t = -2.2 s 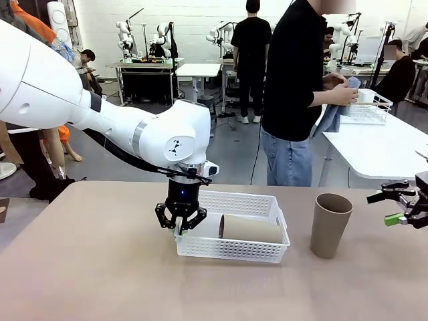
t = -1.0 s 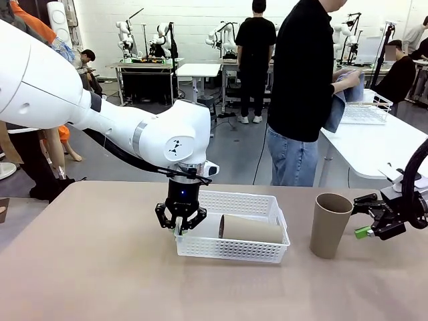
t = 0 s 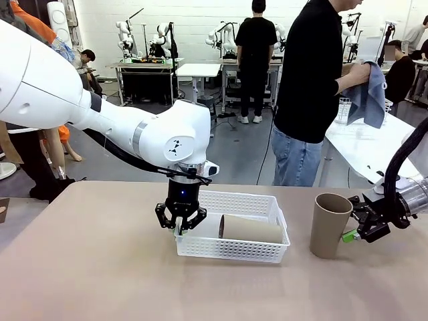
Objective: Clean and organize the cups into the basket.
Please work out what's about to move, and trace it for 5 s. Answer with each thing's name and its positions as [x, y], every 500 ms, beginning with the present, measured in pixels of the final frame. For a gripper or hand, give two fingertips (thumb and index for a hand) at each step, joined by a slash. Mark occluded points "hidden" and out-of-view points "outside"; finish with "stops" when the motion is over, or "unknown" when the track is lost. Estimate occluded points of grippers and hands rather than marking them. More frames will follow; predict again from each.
brown cup: [330, 225] [330, 225] [330, 226] [329, 226] [328, 225] [331, 207] [318, 185] [305, 164] [292, 143] [263, 172] [256, 178]
blue cloth: [364, 94] [371, 86] [370, 86] [366, 87] [369, 87] [368, 89] [368, 90] [368, 90] [368, 91] [366, 95] [362, 94]
hand on the right: [365, 65]/[370, 68] [356, 67]/[361, 71] [354, 69]/[359, 73] [353, 70]/[358, 74] [352, 72]/[357, 76] [354, 72]/[359, 76] outside outside outside outside [364, 80]/[368, 84]
robot's right gripper: [329, 220]/[343, 239] [327, 226]/[343, 244] [323, 225]/[339, 244] [315, 225]/[332, 243] [314, 226]/[329, 241] [320, 205]/[333, 217] [341, 153]/[355, 160] [338, 160]/[353, 167] [294, 150]/[302, 162] [266, 177]/[269, 185] [260, 183]/[262, 191]

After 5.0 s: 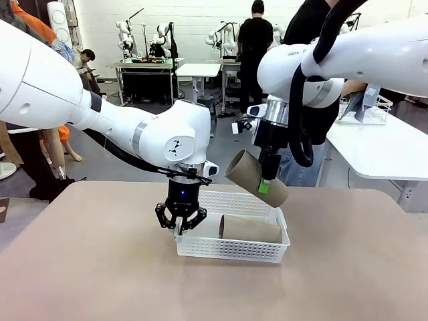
brown cup: [256, 178] [256, 179] [251, 184] [247, 197] [245, 199] [246, 206] [248, 213] stops
mint green cup: hidden hidden hidden hidden hidden hidden hidden hidden [352, 80] [354, 86] [358, 121]
blue cloth: [362, 94] [376, 102] [362, 107] [361, 111] [354, 111] [355, 112] [358, 112] [360, 109] stops
hand on the right: [364, 80]/[368, 84] [363, 82]/[368, 86] outside outside outside outside outside outside [379, 73]/[387, 78] [365, 73]/[379, 83] [353, 115]/[374, 114]
robot's right gripper: [260, 183]/[262, 191] [259, 184]/[262, 192] [253, 189]/[256, 198] [250, 201]/[252, 210] [247, 202]/[250, 212] [248, 202]/[251, 213] [249, 200]/[252, 212] [286, 174]/[297, 186] [370, 215]/[399, 235] [379, 211]/[399, 227] [379, 211]/[398, 227]

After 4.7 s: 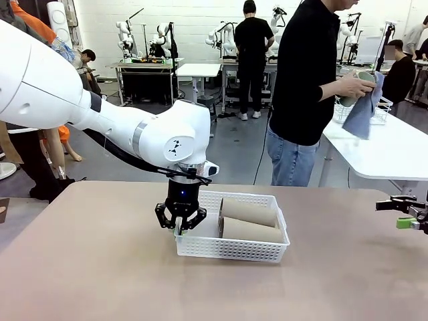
mint green cup: [356, 89] [359, 143] [333, 215] [335, 223] stops
blue cloth: [364, 107] [359, 107] [355, 114] [353, 114] [349, 111] [344, 108] [345, 107] [355, 108] [374, 99] [382, 113] [392, 142]
hand on the right: [356, 72]/[375, 84] [351, 144]/[372, 134] [320, 195]/[350, 184] [316, 181]/[346, 181] [332, 138]/[352, 140] [348, 95]/[359, 99] [364, 70]/[370, 74] [386, 58]/[392, 60] [411, 57]/[417, 60] [423, 80]/[426, 86] outside
hand on the left: outside [365, 82]/[369, 87] [364, 84]/[368, 90] [362, 83]/[365, 89] [354, 80]/[359, 84] [347, 77]/[353, 79] outside outside [366, 64]/[372, 66] [386, 76]/[393, 79] [386, 104]/[391, 108]
robot's right gripper: [378, 208]/[398, 223] [378, 212]/[398, 227] [378, 212]/[398, 227] [378, 212]/[398, 227] [378, 211]/[397, 227] [364, 215]/[382, 234] [349, 215]/[365, 234] [346, 216]/[360, 234] [336, 219]/[350, 237] [333, 221]/[347, 238] [323, 223]/[338, 241]

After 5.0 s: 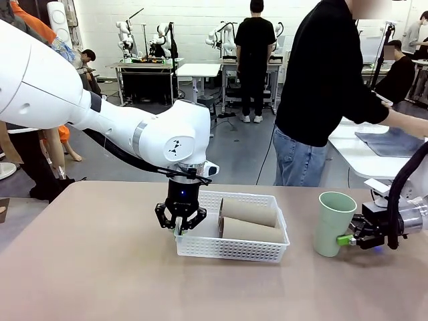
mint green cup: [334, 223] [332, 225] [334, 223] [355, 183] [371, 152] [349, 151] [310, 156] [272, 160] [263, 181] [254, 193] [251, 198]
hand on the right: outside [395, 146]/[403, 146] [380, 145]/[388, 143] [382, 129]/[388, 130] [391, 128]/[397, 130] [377, 142]/[383, 142] [348, 152]/[354, 152] [318, 163]/[325, 162] [315, 168]/[320, 171] [319, 172]/[323, 175] [321, 175]/[328, 179]
hand on the left: [386, 104]/[391, 108] outside [360, 119]/[364, 124] outside outside outside outside outside outside outside outside
robot's right gripper: [323, 223]/[338, 241] [314, 231]/[326, 243] [316, 229]/[330, 244] [338, 192]/[351, 198] [356, 158]/[366, 160] [354, 161]/[365, 163] [314, 152]/[320, 160] [272, 174]/[277, 184] [266, 193]/[271, 204] [258, 202]/[262, 213] [254, 206]/[258, 218]

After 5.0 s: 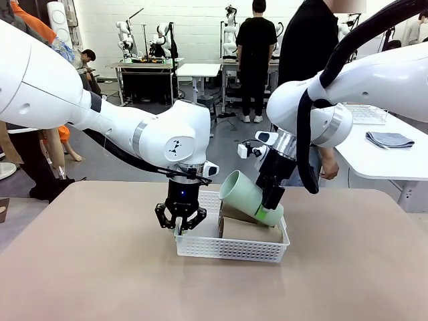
mint green cup: [251, 198] [252, 206] stops
robot's right gripper: [254, 206]/[258, 218] [255, 205]/[260, 218] [256, 203]/[261, 216] [303, 168]/[319, 180] [402, 170]/outside [391, 178]/[412, 193] [397, 179]/[418, 194] [397, 179]/[418, 194] [397, 179]/[418, 194] [399, 182]/[426, 189] outside

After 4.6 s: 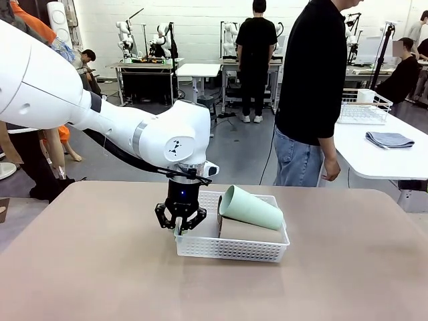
white plastic basket: [232, 227] [232, 227] [232, 227] [216, 223] [166, 215] [119, 213] [106, 214] [106, 213] [92, 209] [89, 211] [90, 214]
brown cup: [251, 232] [251, 232] [251, 232] [236, 229] [187, 221] [139, 219] [125, 221] [125, 221] [108, 217] [102, 217] [101, 219]
brown cup: [246, 211] [246, 211] [246, 211] [233, 208] [187, 201] hidden hidden hidden [117, 197] stops
mint green cup: [251, 208] [251, 208] [251, 208] [237, 205] [190, 198] [144, 196] [133, 197] [133, 197] [117, 195] [112, 194] [111, 196]
robot's left gripper: [179, 241]/[177, 241] [179, 241]/[177, 241] [179, 241]/[177, 241] [175, 239]/[173, 239] [108, 219]/[106, 218] [58, 221]/[56, 220] [52, 222]/[50, 221] [52, 221]/[50, 221] [37, 217]/[35, 216] [42, 218]/[31, 215] [48, 221]/[29, 216]
robot's right gripper: [401, 185]/outside outside outside stops

